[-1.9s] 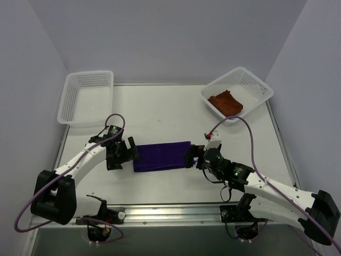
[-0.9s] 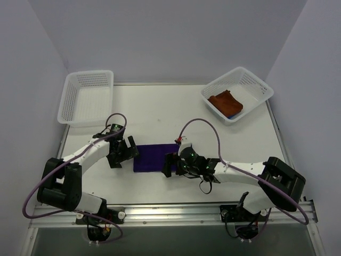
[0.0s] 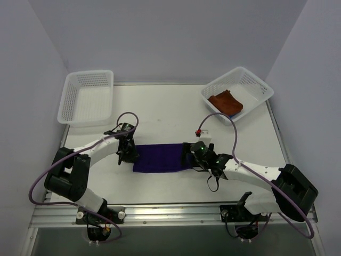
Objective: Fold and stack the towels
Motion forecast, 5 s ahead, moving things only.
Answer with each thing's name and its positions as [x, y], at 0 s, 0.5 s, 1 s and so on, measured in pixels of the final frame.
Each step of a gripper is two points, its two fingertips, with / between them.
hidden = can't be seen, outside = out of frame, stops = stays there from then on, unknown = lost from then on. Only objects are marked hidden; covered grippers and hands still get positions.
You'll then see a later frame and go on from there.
purple towel: [163, 158] [160, 157] [162, 158] [166, 159] [170, 159] [172, 159] stops
left gripper: [138, 158]/[135, 162] [134, 153]/[132, 155] [141, 154]/[139, 156] [156, 153]/[154, 155] [173, 153]/[170, 154] [182, 153]/[179, 154] [185, 154]/[181, 155] [189, 155]/[168, 154] [172, 147]/[148, 147] [137, 158]/[117, 164] [140, 157]/[120, 164]
right gripper: [183, 165]/[184, 143] [184, 164]/[184, 142] [185, 162]/[185, 154] [187, 162]/[186, 156] [188, 163]/[187, 158] [189, 163]/[188, 159] [189, 163]/[189, 159] [192, 165]/[193, 153] [188, 166]/[190, 144] [166, 165]/[177, 135] [169, 163]/[179, 133]

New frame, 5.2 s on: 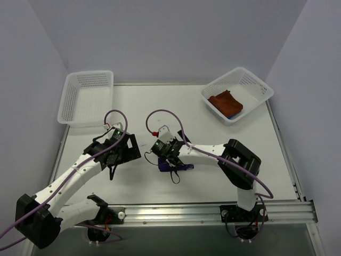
purple towel: [174, 157] [180, 150] [180, 150] [180, 150] [179, 149] [174, 140] [170, 134] [170, 134] [171, 134] [175, 131] [187, 126]
left gripper: [141, 157]/[120, 164] [142, 156]/[121, 163] [143, 155]/[122, 162] [142, 153]/[121, 160] [139, 151]/[118, 158] [136, 151]/[115, 158] stops
right gripper: [169, 163]/[180, 132] [185, 144]/[200, 120] [184, 145]/[200, 123] [175, 168]/[181, 146] [172, 164]/[176, 143] [175, 141]/[177, 121] [172, 130]/[172, 111] [175, 136]/[174, 122] [177, 136]/[177, 130] [181, 132]/[180, 129] [187, 124]/[188, 122]

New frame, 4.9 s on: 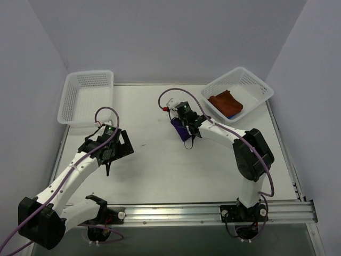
purple towel: [184, 127] [203, 118] [214, 110] [220, 107] [224, 105] stops
left gripper: [134, 152]/[113, 159] [133, 151]/[112, 158] [131, 148]/[111, 156] [129, 144]/[109, 152] [128, 141]/[108, 150] [128, 141]/[108, 150] [128, 141]/[108, 150] [128, 141]/[108, 150] [128, 140]/[108, 149] [127, 140]/[107, 149] [119, 145]/[99, 156]
right gripper: [185, 125]/[186, 123] [199, 114]/[201, 112] [212, 103]/[213, 101] [218, 99]/[219, 97] [221, 96]/[223, 94] [219, 93]/[224, 93] [214, 90]/[228, 101] [211, 93]/[227, 104] [210, 96]/[225, 108] [212, 85]/[226, 99] [234, 102]/[251, 110]

